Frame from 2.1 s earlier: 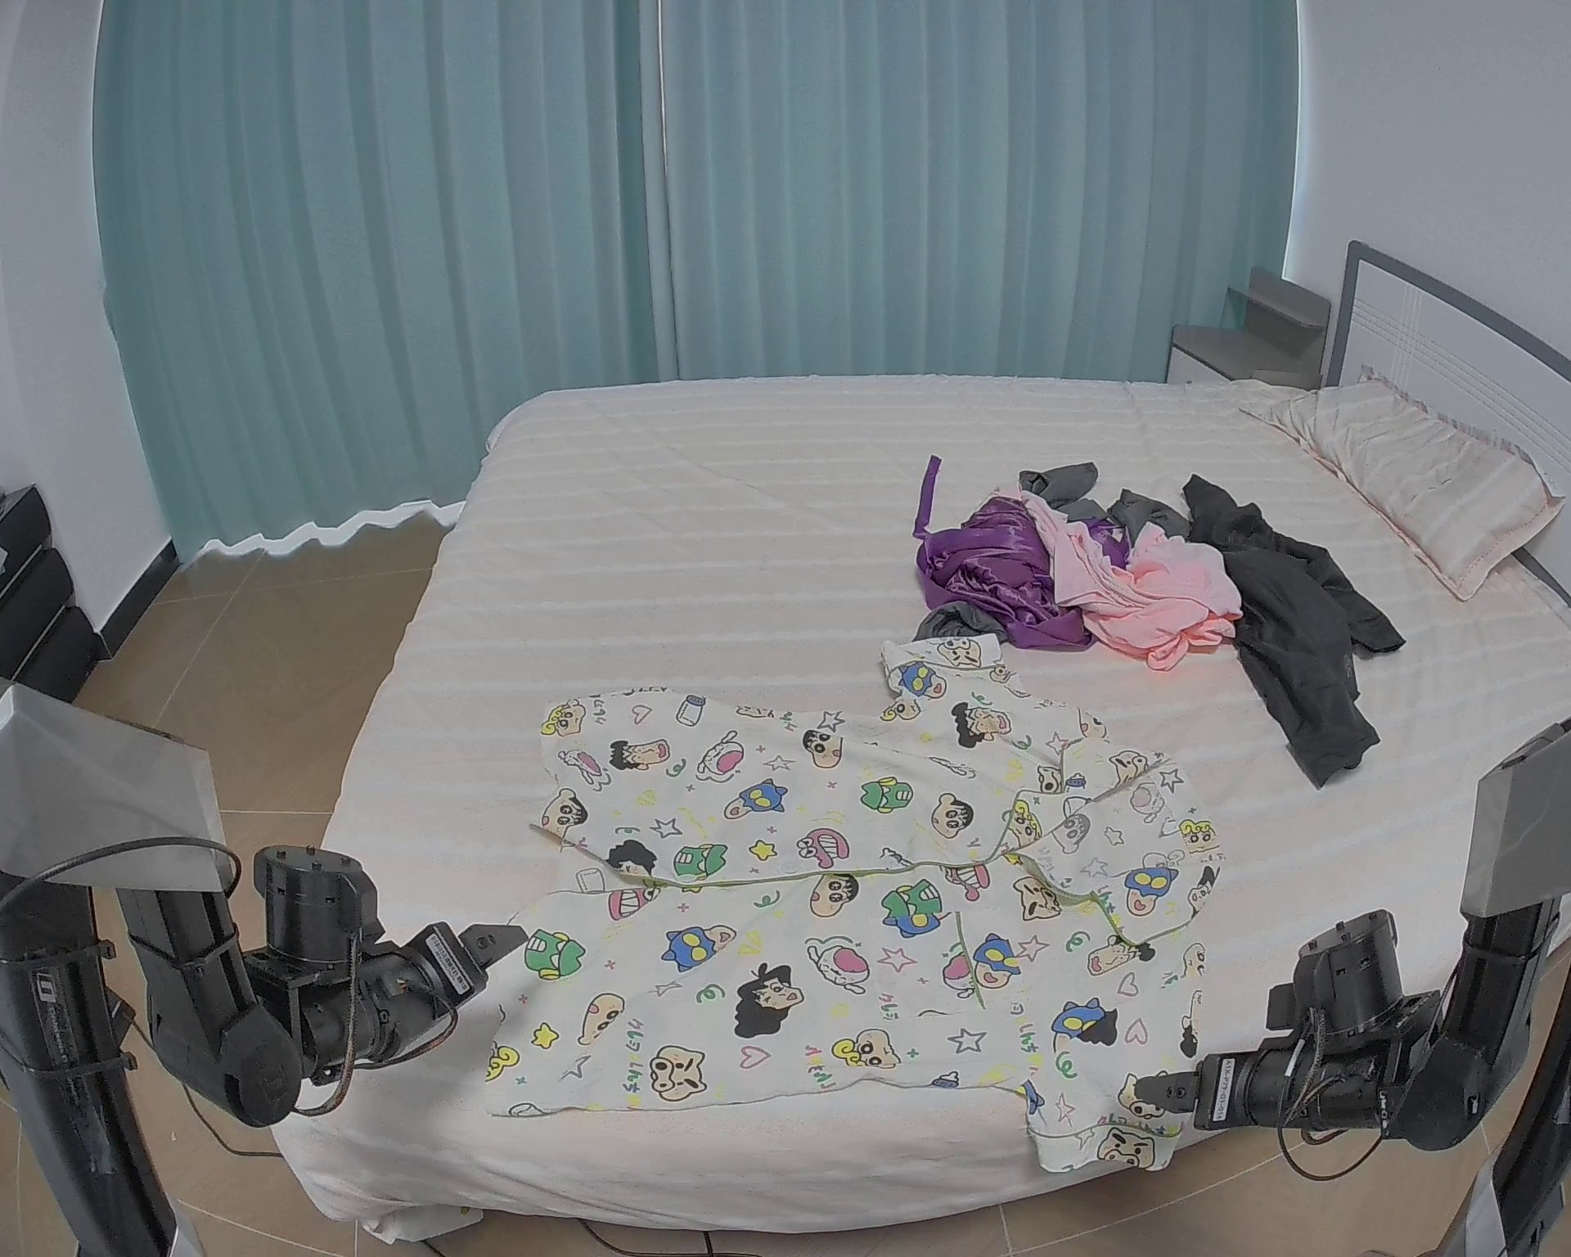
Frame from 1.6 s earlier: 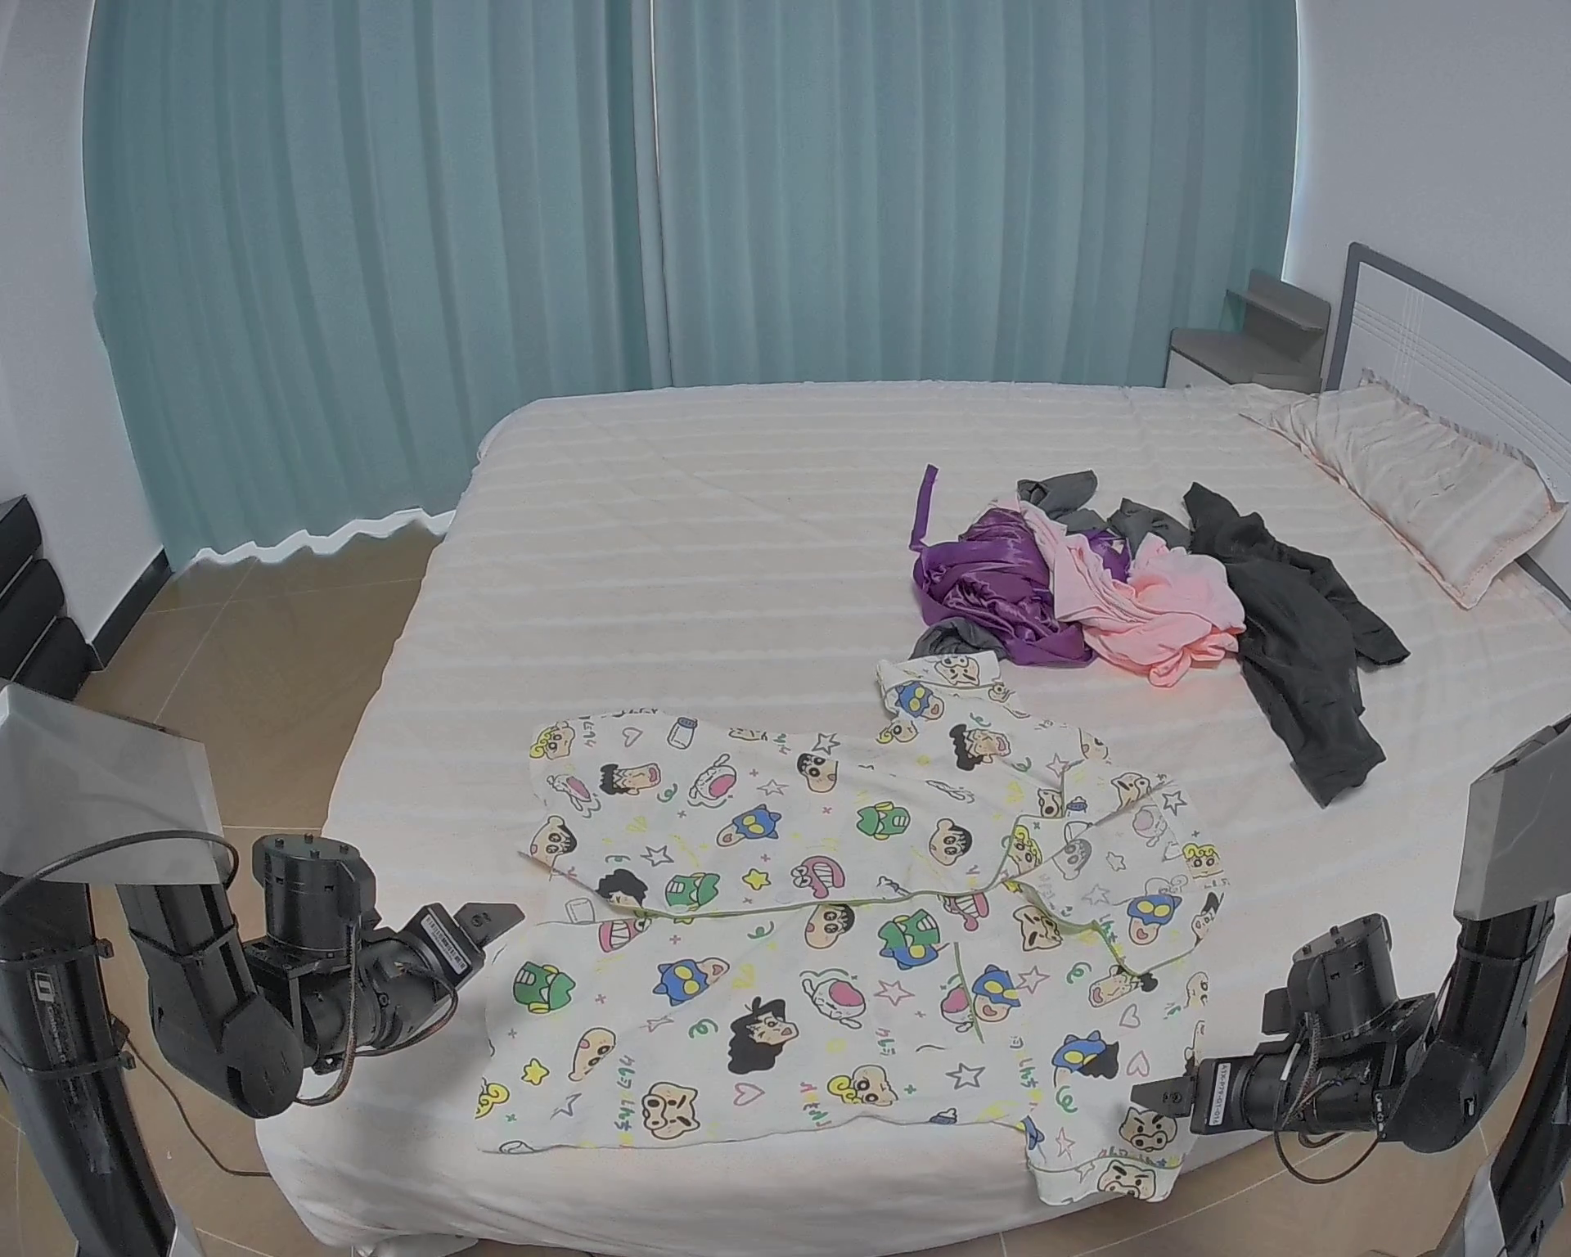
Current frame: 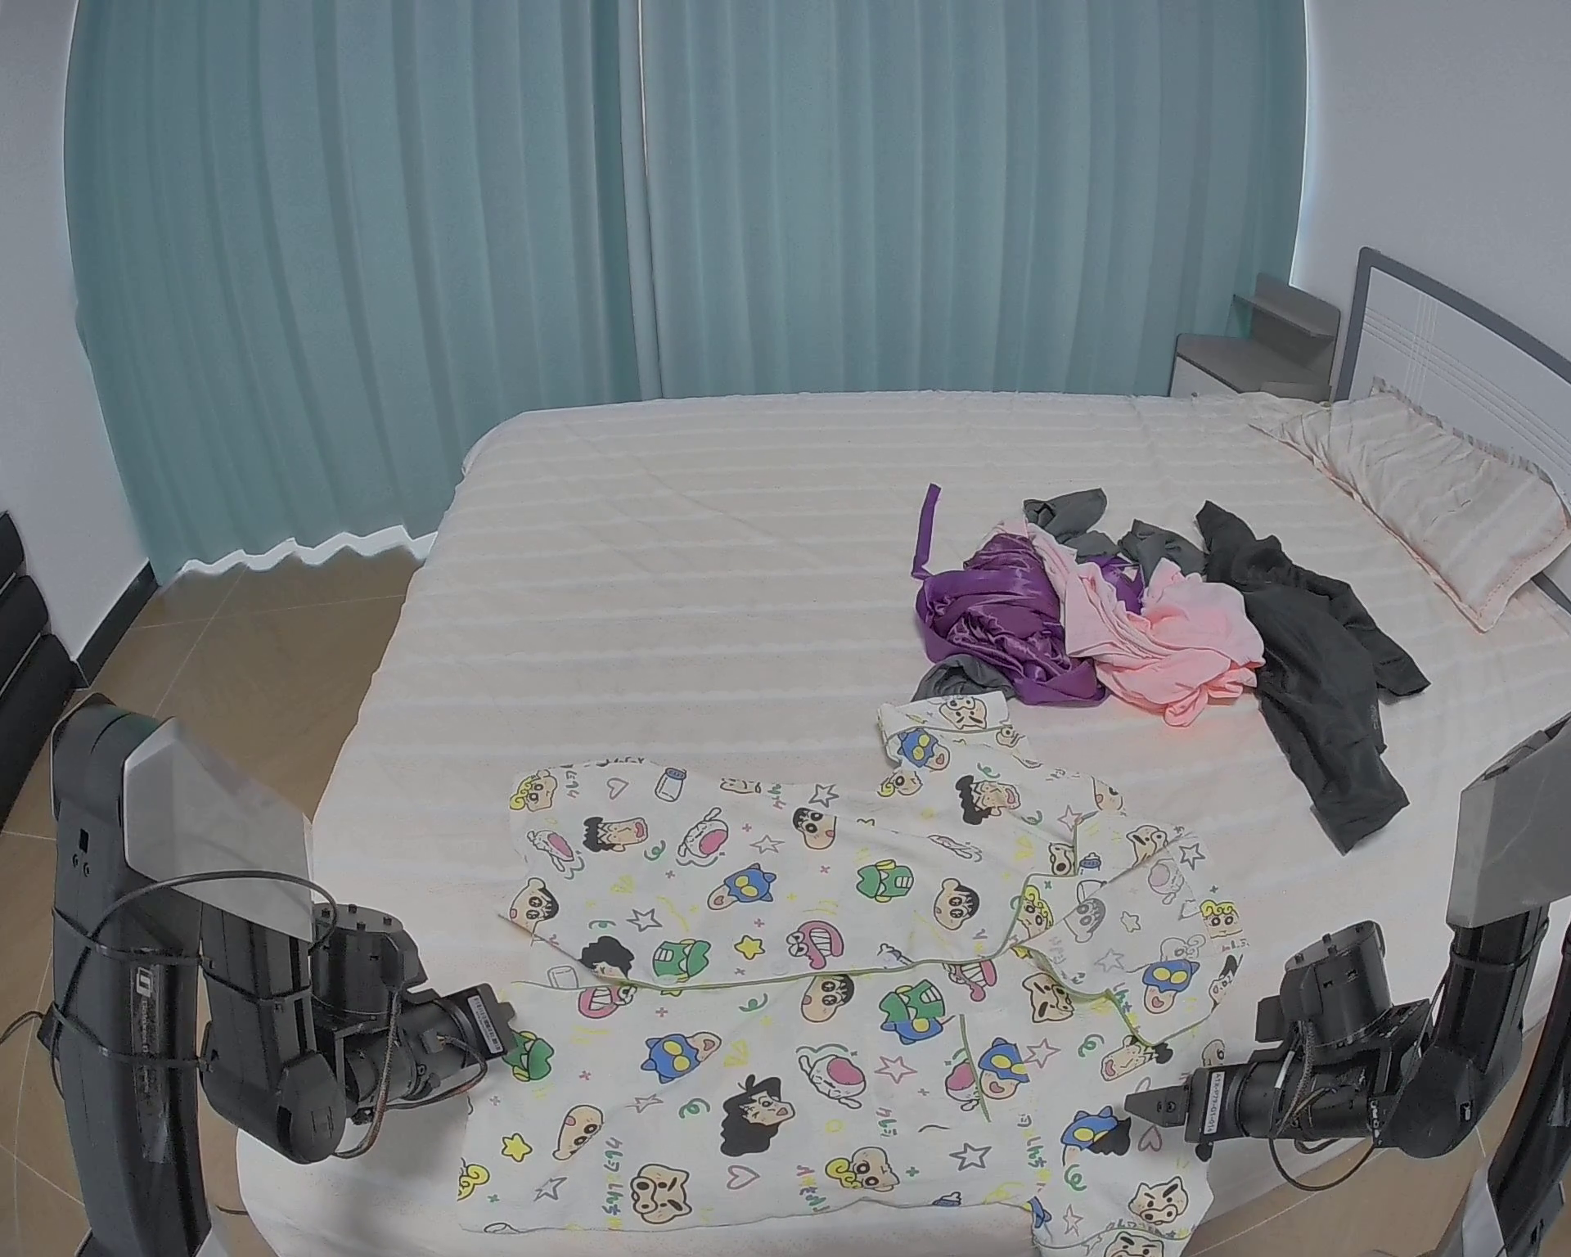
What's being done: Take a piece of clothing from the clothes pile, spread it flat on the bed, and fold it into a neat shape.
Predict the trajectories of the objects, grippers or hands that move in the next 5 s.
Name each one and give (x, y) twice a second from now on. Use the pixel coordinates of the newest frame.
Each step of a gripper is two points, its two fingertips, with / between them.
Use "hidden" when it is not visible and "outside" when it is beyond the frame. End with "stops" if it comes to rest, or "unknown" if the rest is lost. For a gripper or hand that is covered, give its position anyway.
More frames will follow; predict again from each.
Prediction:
robot's left gripper: (499, 1010)/(507, 1007) (483, 991)/(488, 988) (430, 985)/(506, 938) (470, 897)/(538, 836) (493, 918)/(568, 868) (517, 887)/(522, 885) (541, 897)/(545, 896) (584, 830)/(588, 829) (619, 815)/(622, 812) (589, 840)/(664, 769) (575, 895)/(657, 826)

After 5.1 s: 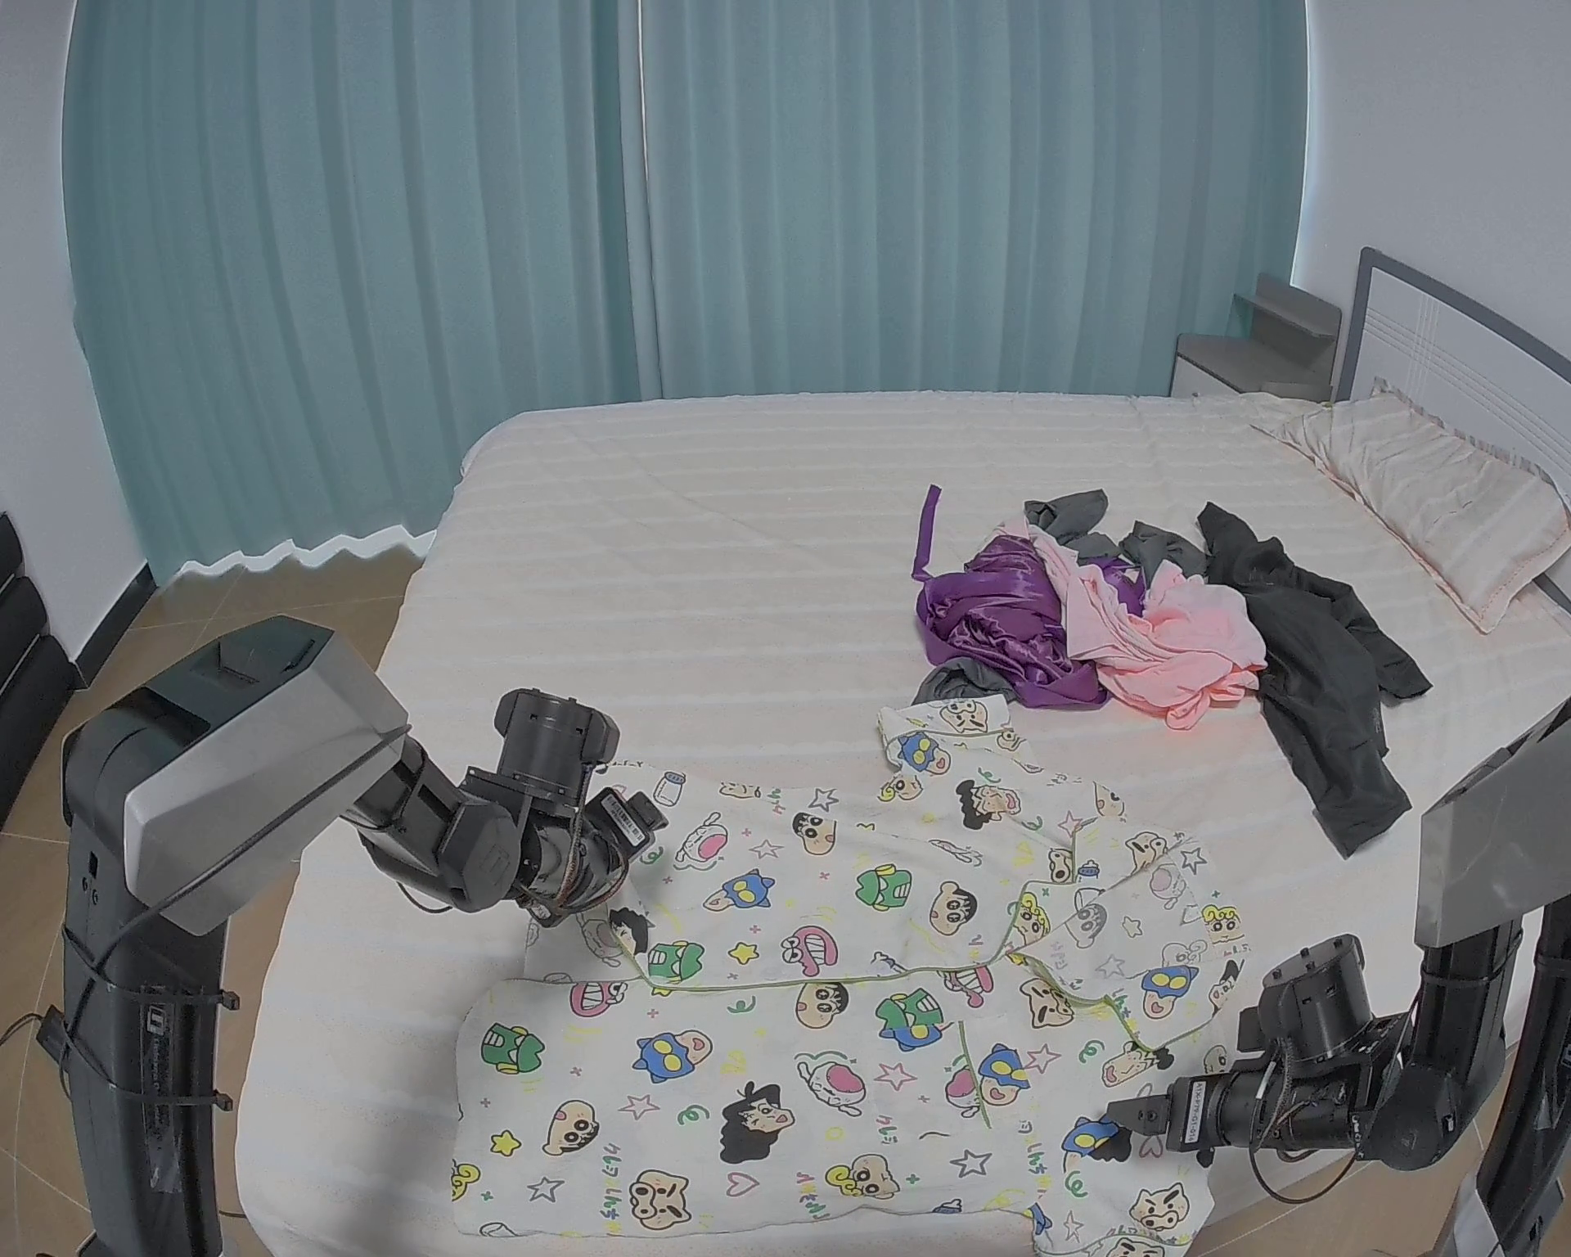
robot's left gripper: (578, 894)/(660, 825) (648, 861)/(732, 791) (660, 894)/(744, 822) (615, 865)/(691, 783) (621, 868)/(697, 791) (653, 880)/(737, 817) (660, 877)/(741, 811) (584, 912)/(646, 825) (612, 915)/(684, 835) (621, 924)/(699, 851) (628, 920)/(713, 857)

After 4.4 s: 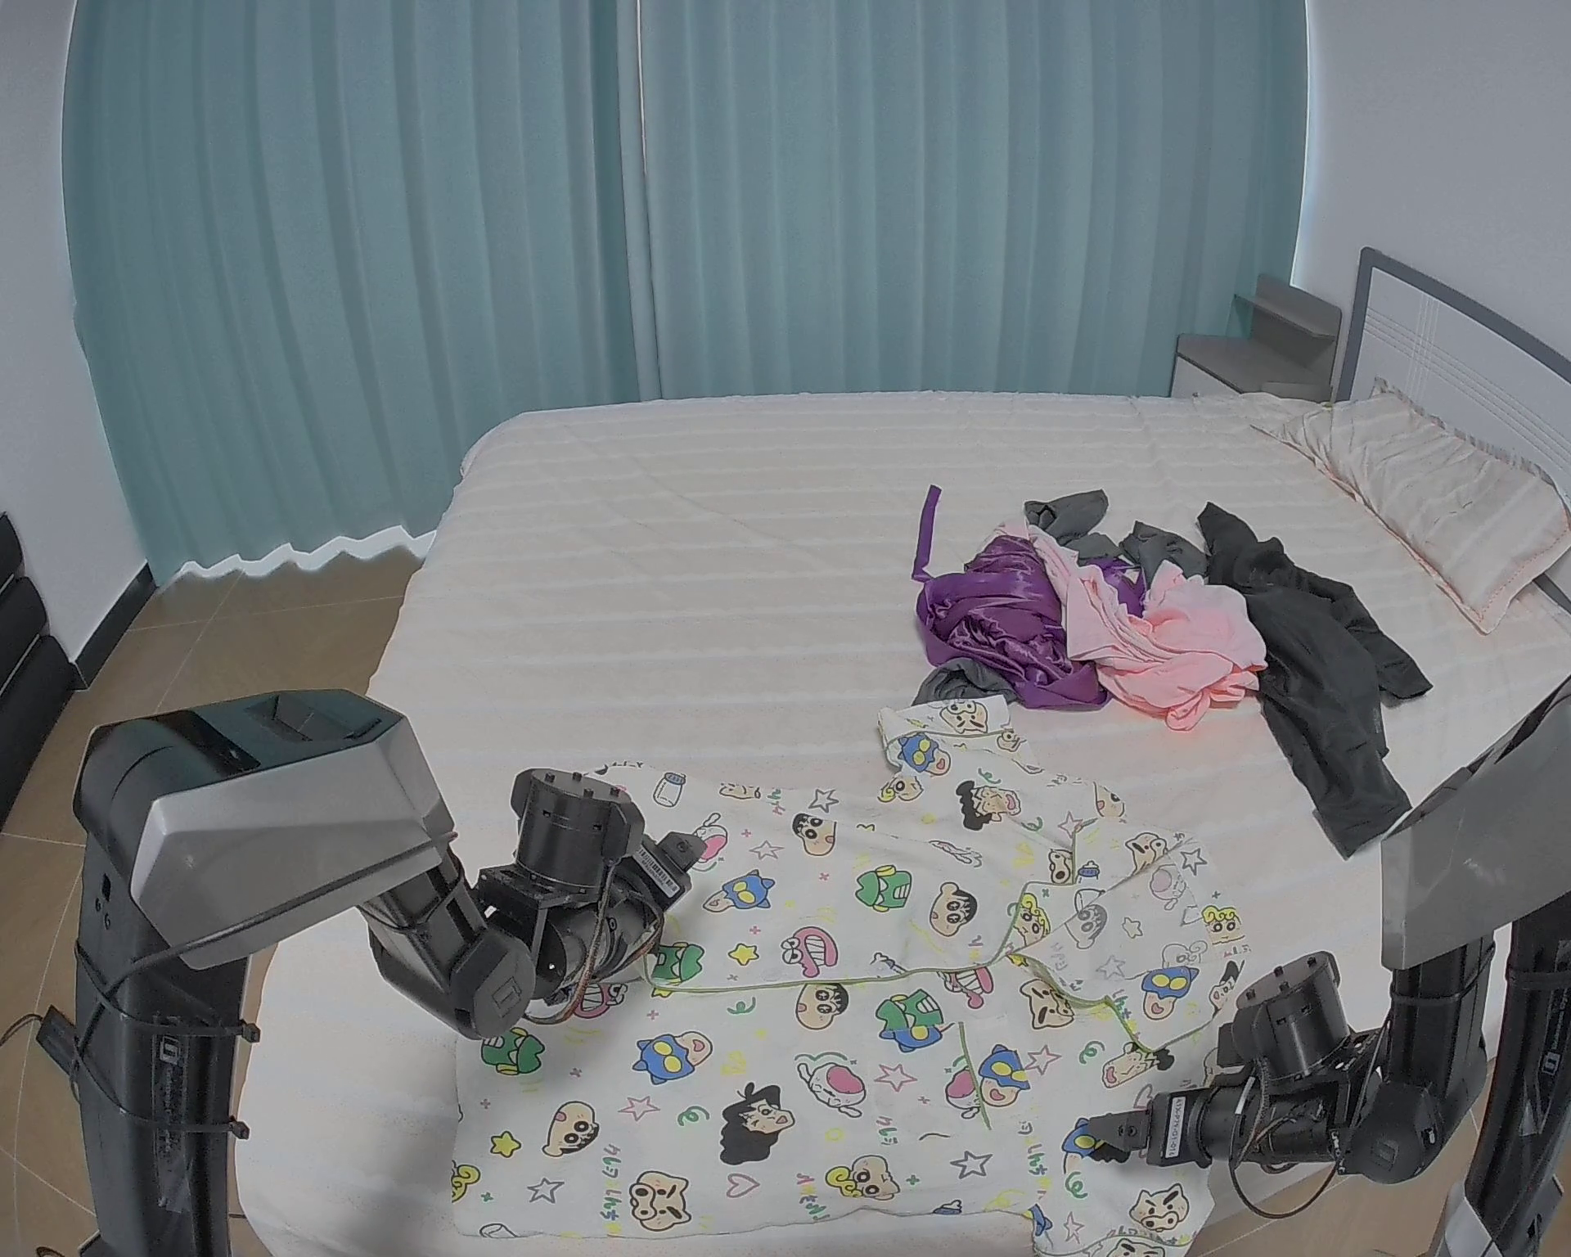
robot's left gripper: (620, 921)/(697, 847) (625, 923)/(710, 859) (647, 888)/(653, 883) (596, 891)/(600, 888) (541, 934)/(546, 932) (469, 982)/(558, 922) (481, 931)/(556, 860) (472, 929)/(546, 868) (473, 931)/(557, 909) (487, 938)/(570, 932) (498, 936)/(575, 931)

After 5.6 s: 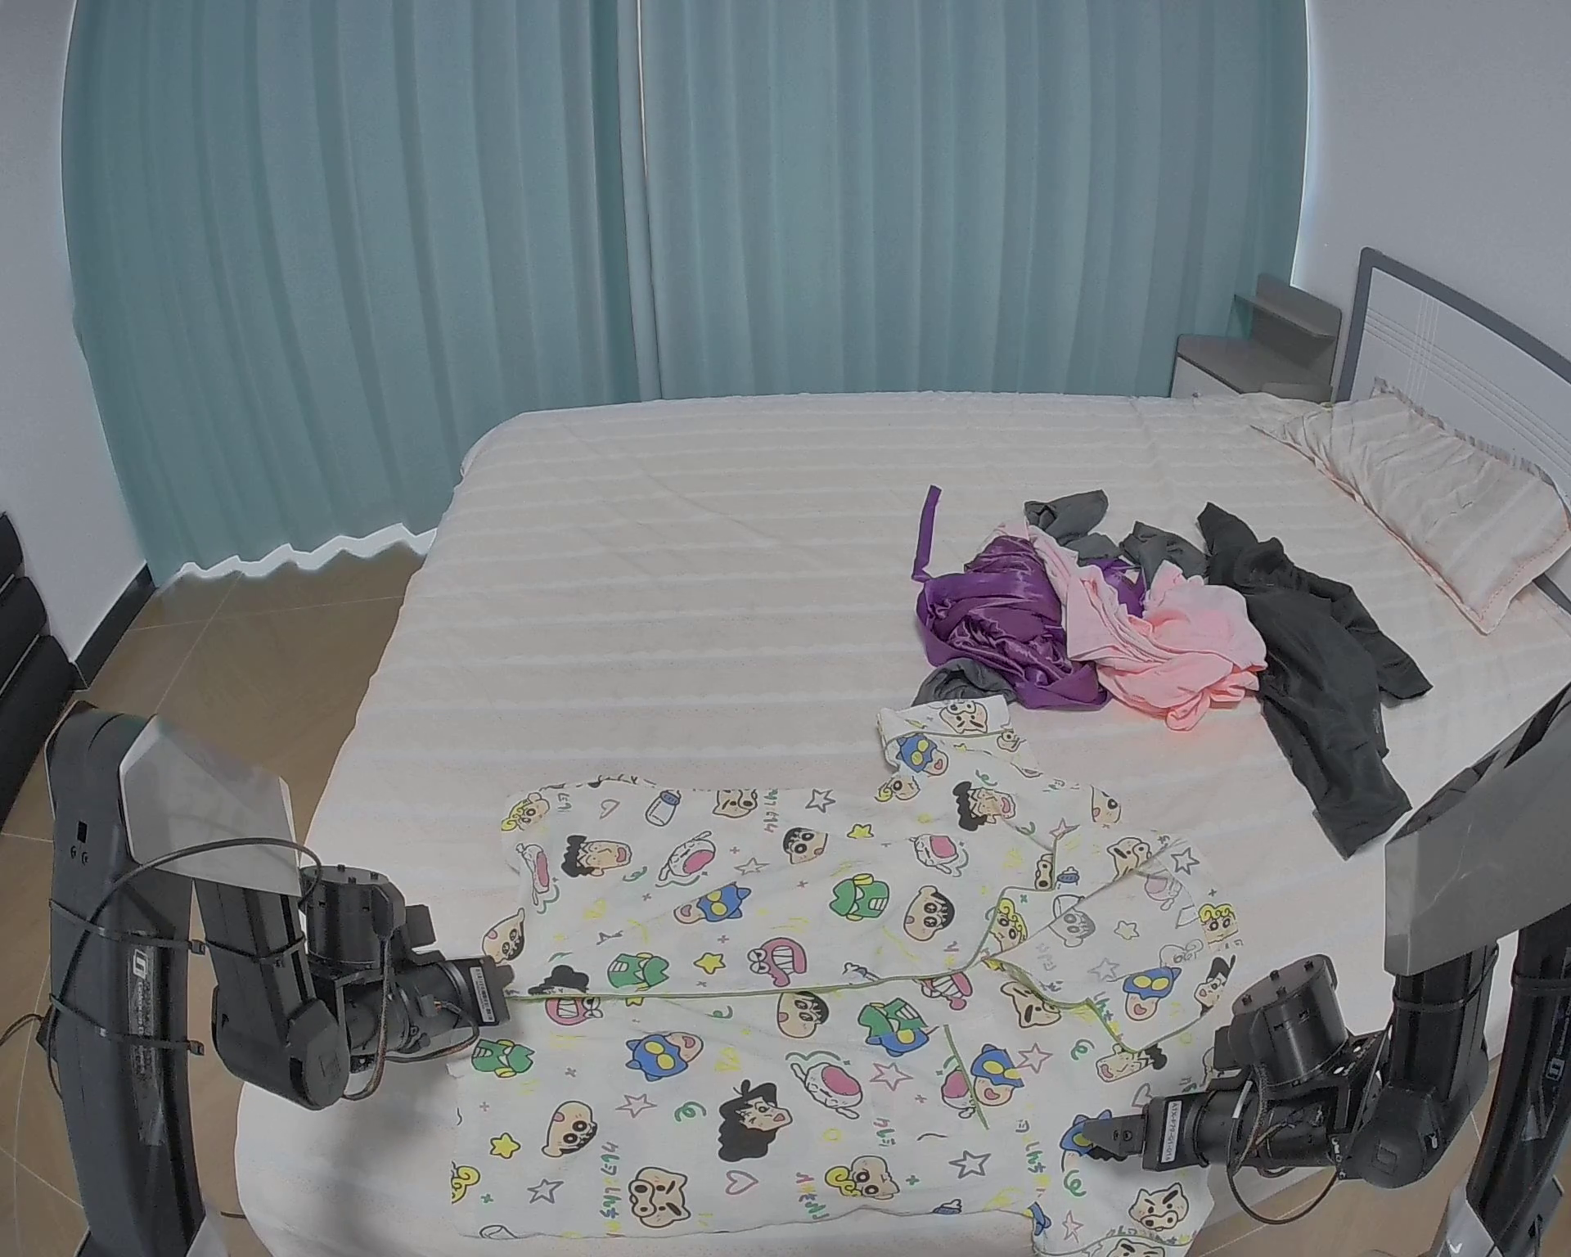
white cartoon-print pajama shirt: (854, 1004) (852, 1004) (852, 1004) (852, 1005) (852, 1015) (852, 1039) stops
robot's left gripper: (500, 970)/(504, 969) (465, 986)/(533, 974) (421, 957)/(487, 899) (418, 957)/(469, 879) (427, 964)/(473, 880) (438, 976)/(485, 894) stops
robot's right gripper: (1091, 1125)/(1192, 1113) (1091, 1096)/(1190, 1089) (1122, 924)/(1210, 945) (1110, 799)/(1190, 841) (1066, 784)/(1146, 830) (1025, 748)/(1104, 794) (1012, 742)/(1088, 786) (991, 745)/(1065, 788) (1017, 773)/(1020, 775) (1041, 704)/(1043, 707) (1051, 694)/(1055, 697)

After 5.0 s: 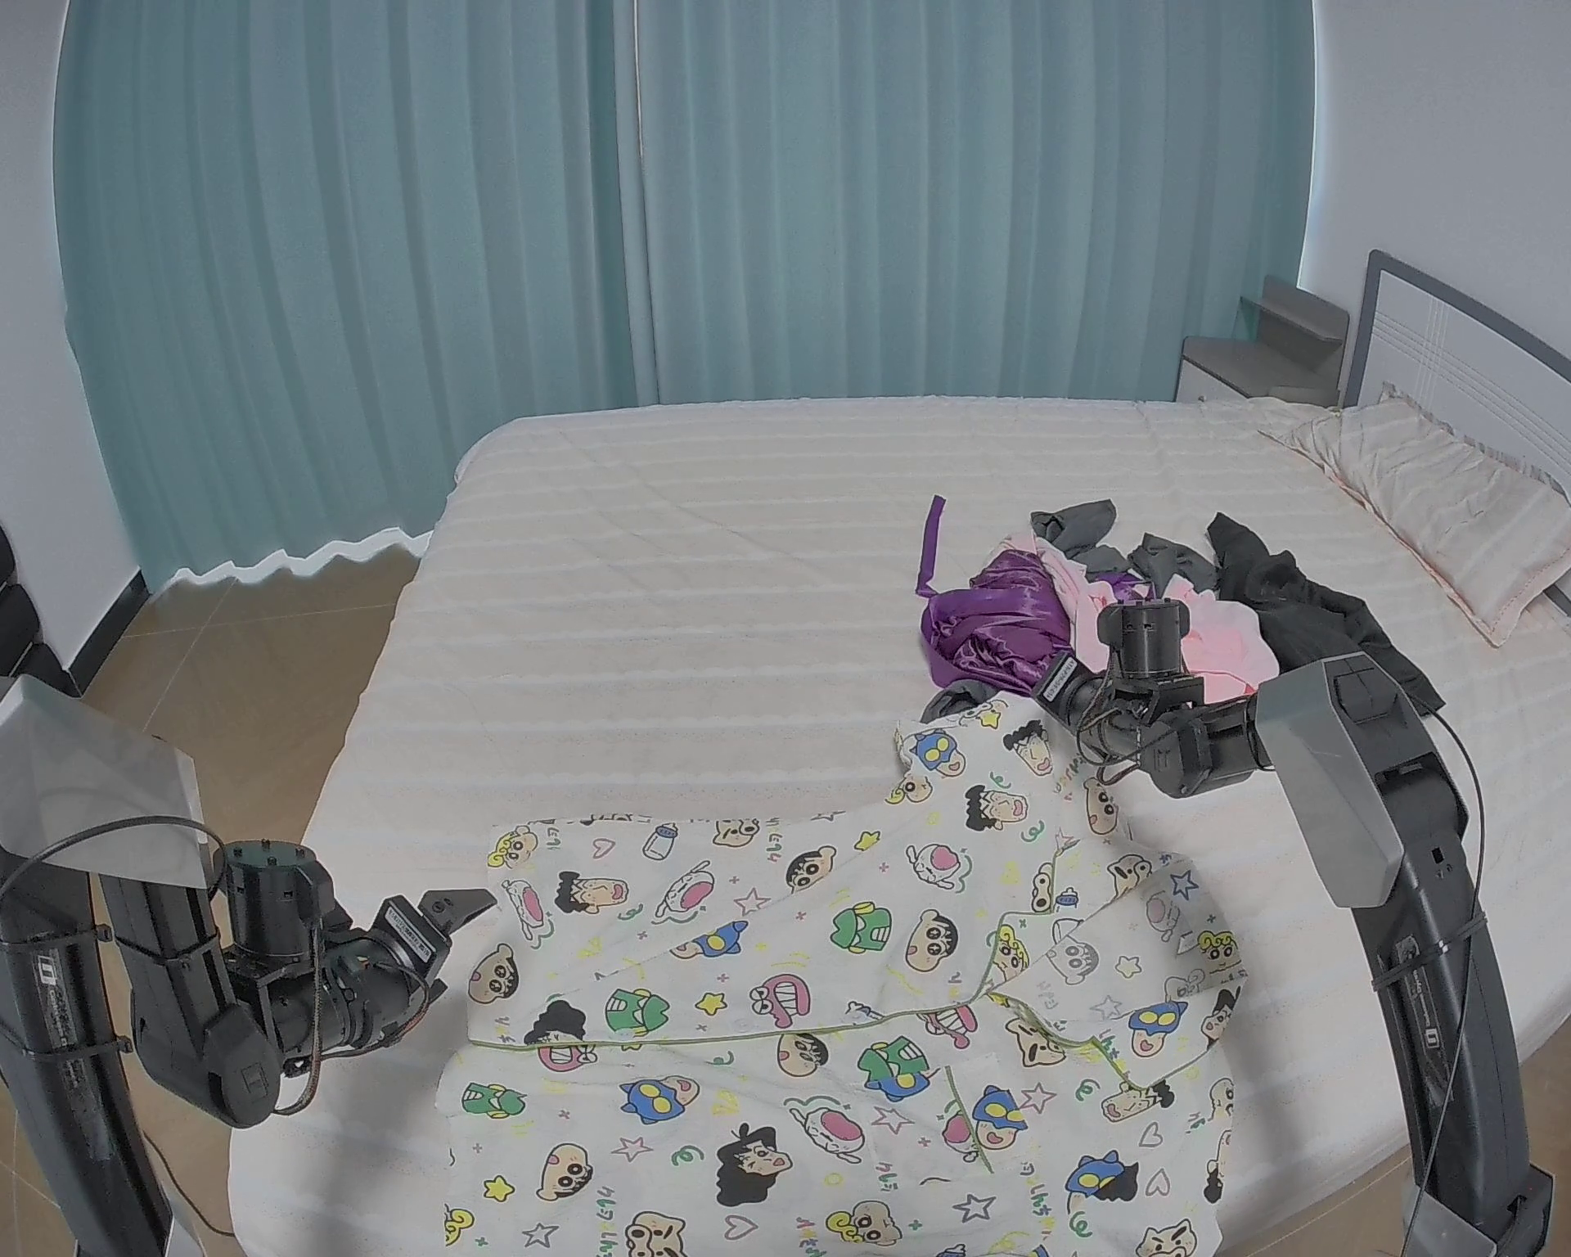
robot's left gripper: (442, 981)/(489, 900) (442, 980)/(490, 899) (440, 924)/(490, 845) (489, 930)/(566, 884) (501, 908)/(555, 835) (372, 828)/(396, 740) (459, 849)/(514, 783) (483, 850)/(551, 802) (518, 848)/(531, 840) (508, 801)/(511, 799) (483, 812)/(542, 775)
robot's right gripper: (1051, 694)/(1055, 697) (1044, 689)/(1107, 745) (1061, 725)/(1128, 779) (1066, 765)/(1138, 823) (1059, 760)/(1134, 818) (1059, 764)/(1132, 826) (1063, 791)/(1136, 851) (1053, 820)/(1128, 875) (1044, 821)/(1120, 877) stops

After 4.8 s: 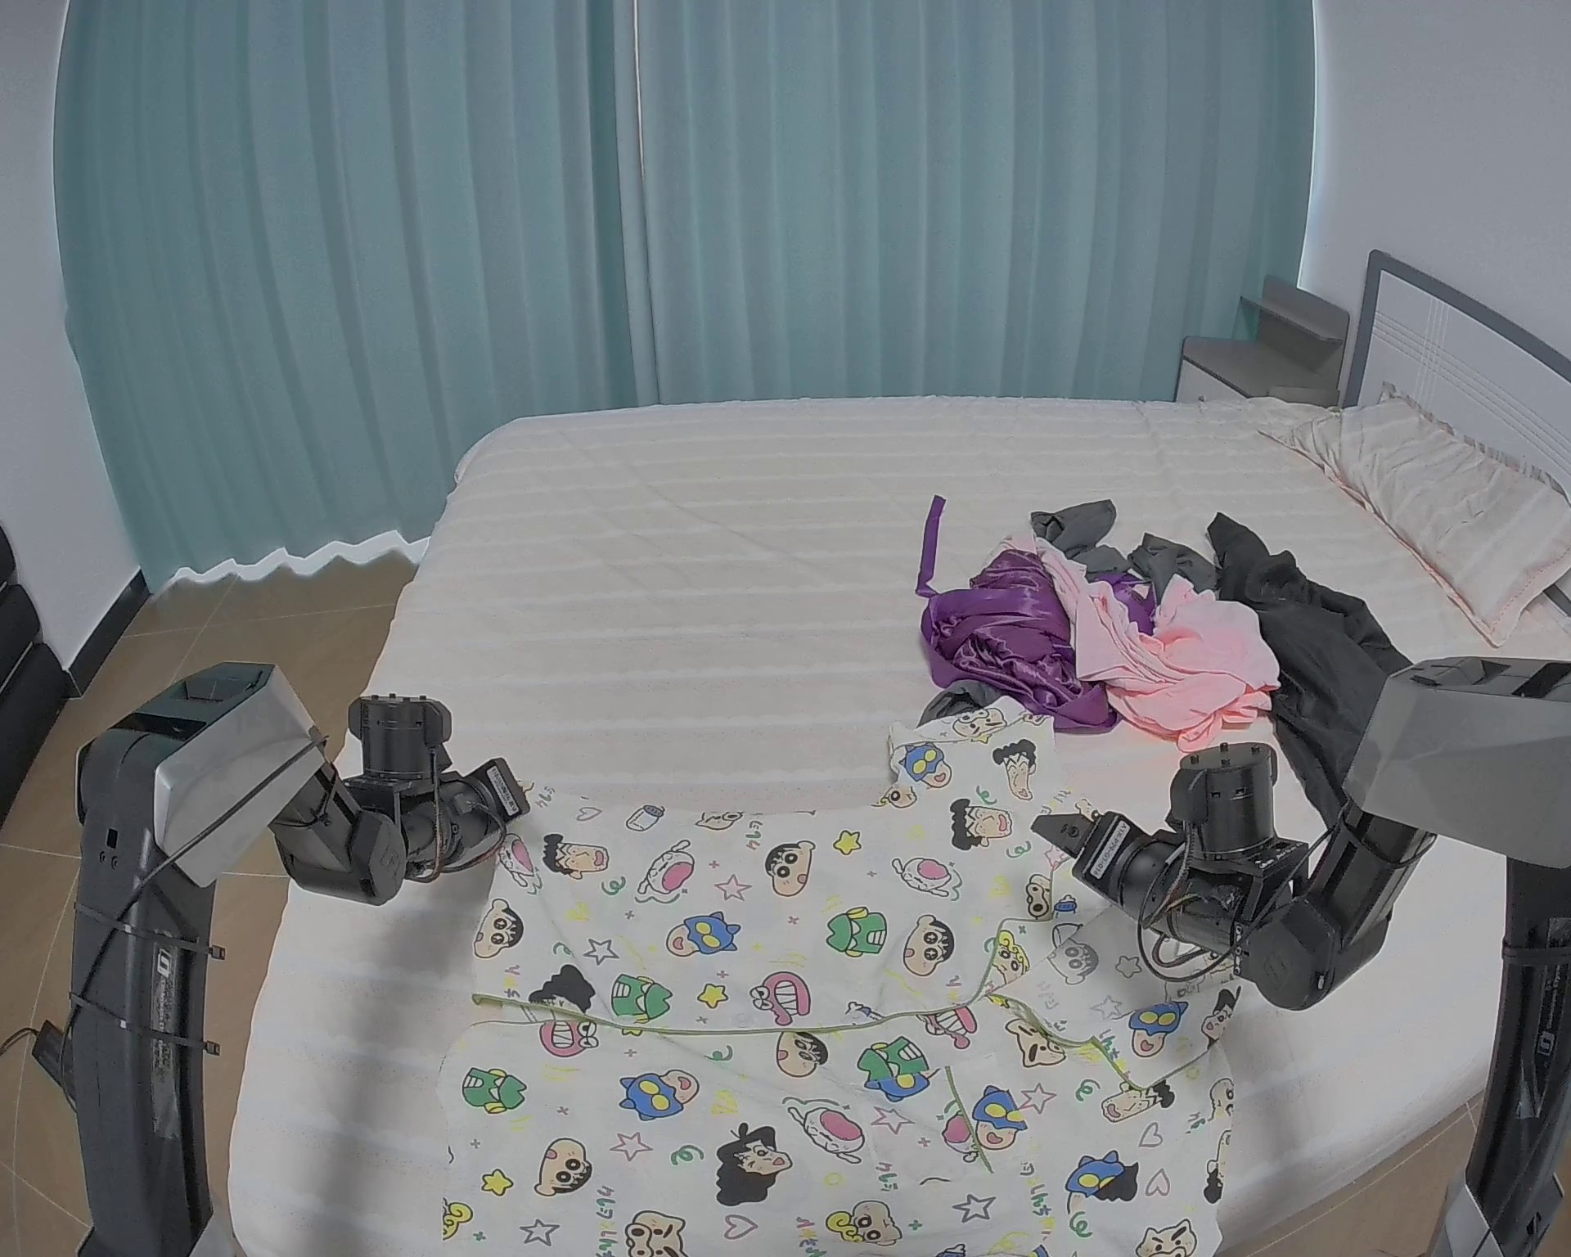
white cartoon-print pajama shirt: (852, 1026) (852, 1026) (852, 1026) (852, 1026) (852, 1026) (851, 1018) (850, 1007) (849, 997) (842, 927) (842, 891) (842, 891)
robot's left gripper: (506, 801)/(517, 793) (456, 826)/(528, 781) (429, 870)/(509, 829) (499, 904)/(578, 853) (479, 953)/(568, 917) (447, 950)/(538, 912) (404, 969)/(488, 912) (403, 1043)/(480, 977) (426, 1079)/(510, 1019) (454, 1088)/(547, 1038) (511, 1067)/(534, 1057)
robot's right gripper: (1041, 825)/(1116, 880) (1046, 826)/(1121, 881) (1048, 829)/(1122, 885) (1057, 839)/(1131, 894) (1074, 844)/(1147, 899) (1091, 848)/(1163, 905) (1142, 918)/(1217, 971) (1158, 973)/(1235, 1018) (1152, 993)/(1232, 1034) (1150, 992)/(1229, 1033) (1141, 966)/(1216, 1008)

